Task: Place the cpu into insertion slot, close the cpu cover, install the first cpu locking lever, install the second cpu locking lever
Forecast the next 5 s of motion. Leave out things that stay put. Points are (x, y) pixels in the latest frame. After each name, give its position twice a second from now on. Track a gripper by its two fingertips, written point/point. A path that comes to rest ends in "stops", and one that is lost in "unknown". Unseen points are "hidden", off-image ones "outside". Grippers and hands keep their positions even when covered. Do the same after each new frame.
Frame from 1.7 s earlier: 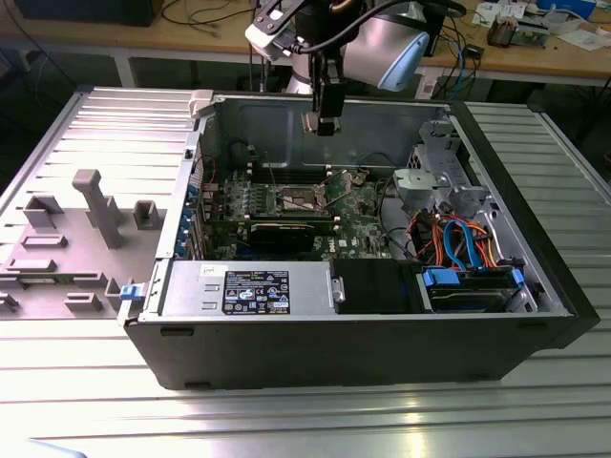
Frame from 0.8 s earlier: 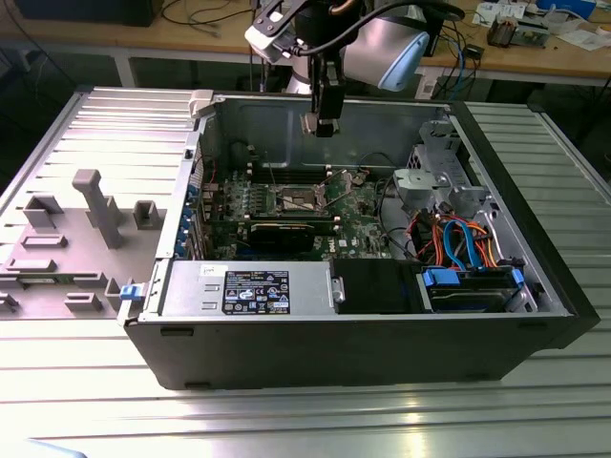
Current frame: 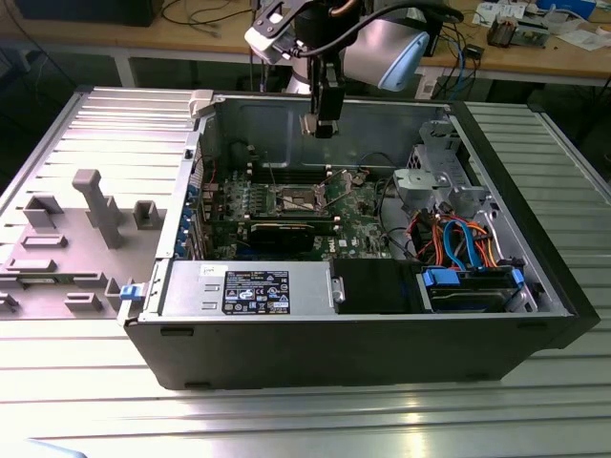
silver CPU chip: (320, 124) (319, 125) (319, 125) (318, 126) (316, 127) (315, 129) (313, 131) stops
gripper: (323, 136)/(318, 117) (322, 136)/(318, 118) (322, 137)/(318, 118) (322, 138)/(317, 119) (320, 139)/(316, 120) (317, 143)/(313, 124) stops

